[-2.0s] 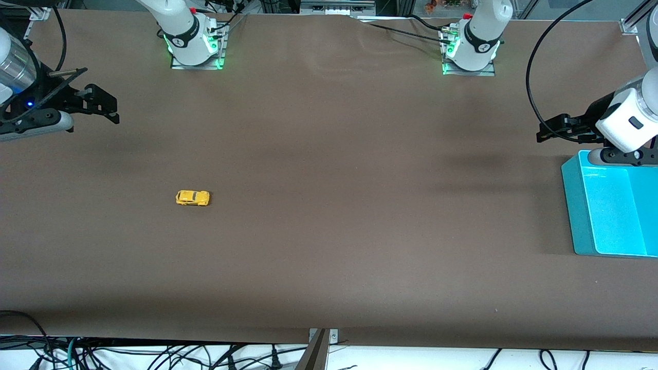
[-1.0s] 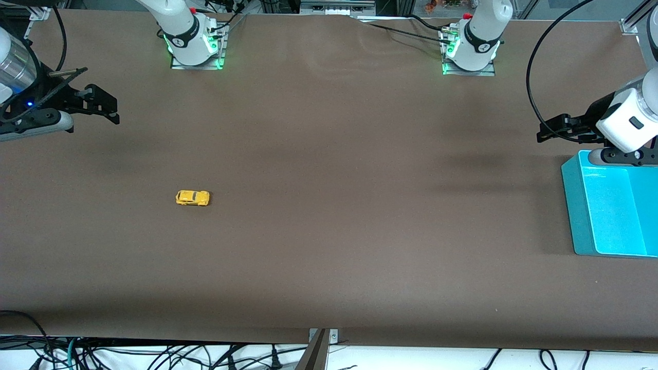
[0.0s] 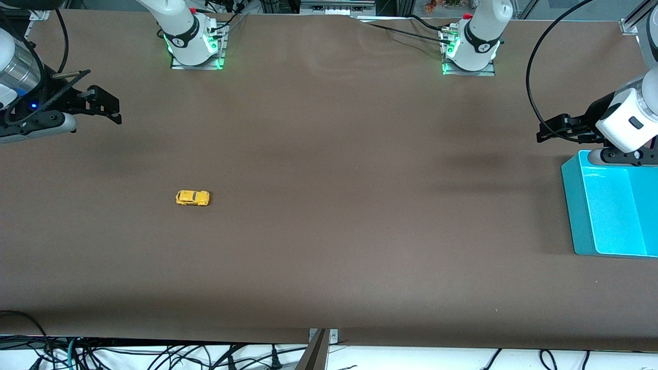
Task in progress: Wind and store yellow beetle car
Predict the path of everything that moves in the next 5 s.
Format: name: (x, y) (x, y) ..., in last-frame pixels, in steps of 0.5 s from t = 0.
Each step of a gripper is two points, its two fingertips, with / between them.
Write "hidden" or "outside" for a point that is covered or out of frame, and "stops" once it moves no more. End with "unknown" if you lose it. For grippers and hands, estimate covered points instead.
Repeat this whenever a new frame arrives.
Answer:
robot's left gripper: (539, 137)/(577, 139) (539, 137)/(576, 139) (540, 138)/(578, 141) (540, 139)/(578, 141) (540, 139)/(578, 141) (539, 141)/(576, 143) (537, 140)/(574, 148) (530, 141)/(560, 163) (526, 149)/(545, 180) (523, 161)/(534, 194) (520, 162)/(531, 195)
robot's right gripper: (76, 129)/(118, 121) (76, 129)/(118, 121) (77, 129)/(119, 121) (89, 131)/(128, 121) (111, 153)/(144, 133) (128, 182)/(150, 154) (153, 197)/(167, 169) (168, 203)/(179, 177) (180, 210)/(187, 184) (185, 213)/(191, 188) (187, 210)/(191, 191)

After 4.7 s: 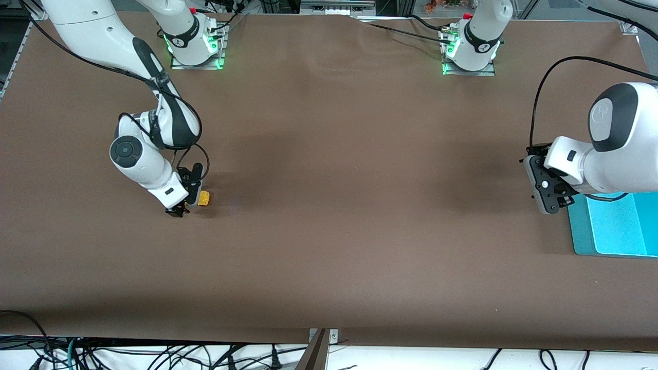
yellow beetle toy car: (193, 197) (196, 200) (196, 200) (195, 200) (186, 200) (176, 200) (160, 199) (144, 198) (129, 197) (133, 195) (193, 197)
robot's left gripper: (523, 162)/(534, 194) (519, 165)/(528, 197) (511, 172)/(522, 203) (503, 166)/(514, 195) stops
robot's right gripper: (186, 212)/(191, 189) (193, 207)/(195, 193) (195, 206)/(197, 194) (192, 206)/(194, 194) (185, 206)/(187, 194) (173, 206)/(175, 194) (160, 205)/(161, 193) (140, 204)/(142, 192) (121, 203)/(123, 191) (131, 204)/(133, 189) (137, 209)/(140, 184)

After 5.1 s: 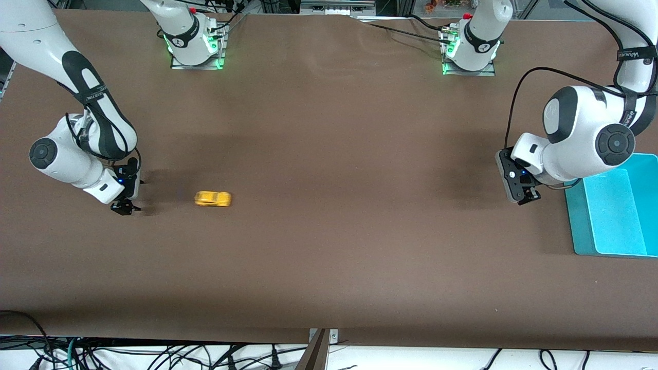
yellow beetle toy car: (213, 198) (325, 201) (437, 203) (544, 206) (544, 206) (544, 206) (544, 205) (542, 201) (545, 195) (562, 194) (586, 197)
robot's left gripper: (499, 165)/(509, 194) (499, 165)/(508, 195) (498, 168)/(503, 196) (522, 173)/(526, 201) (541, 180)/(544, 206) (543, 182)/(548, 208) (541, 186)/(546, 211) (542, 195)/(545, 208) (535, 190)/(537, 202) (583, 185)/(587, 199) (617, 180)/(620, 194)
robot's right gripper: (137, 209)/(140, 184) (136, 210)/(139, 186) (135, 213)/(138, 187) (134, 214)/(137, 188) (113, 216)/(124, 188) (84, 194)/(110, 166) (77, 153)/(116, 139) (73, 141)/(113, 134) (76, 135)/(115, 129) stops

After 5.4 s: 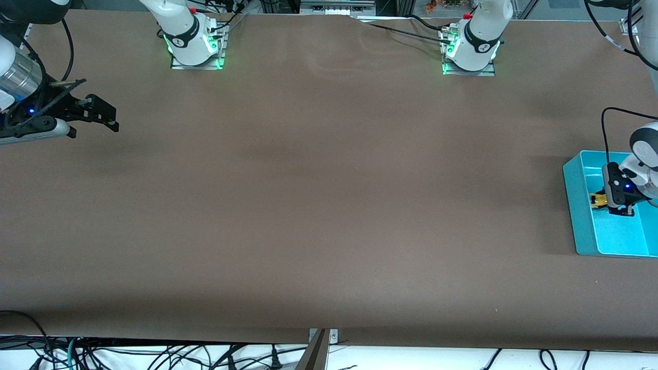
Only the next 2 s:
robot's left gripper: (598, 196)/(600, 209) (597, 198)/(600, 215) (607, 185)/(616, 213) (566, 163)/(589, 190) (538, 159)/(573, 169)

